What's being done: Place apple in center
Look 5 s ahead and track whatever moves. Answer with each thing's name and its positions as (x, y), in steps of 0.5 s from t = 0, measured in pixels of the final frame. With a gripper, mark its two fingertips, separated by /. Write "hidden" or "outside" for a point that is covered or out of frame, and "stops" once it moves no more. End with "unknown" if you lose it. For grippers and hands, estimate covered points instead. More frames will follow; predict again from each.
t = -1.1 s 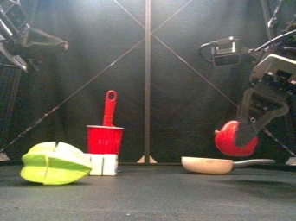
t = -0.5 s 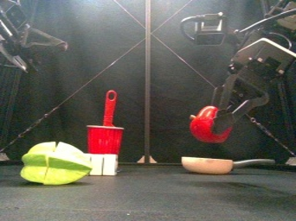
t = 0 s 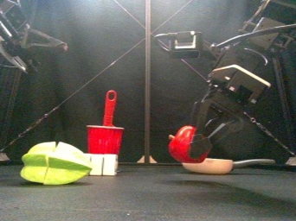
red apple: (188, 145) (177, 150) (169, 156) (166, 155) (167, 161) stops
right gripper: (193, 155)/(191, 146) (180, 162)/(180, 152) (173, 168)/(172, 158) (168, 168)/(169, 158) (168, 171)/(169, 160) (169, 172)/(170, 161) (182, 176)/(178, 162) (183, 175)/(178, 162) (182, 173)/(178, 160) (181, 171)/(177, 159) (180, 171)/(176, 159)

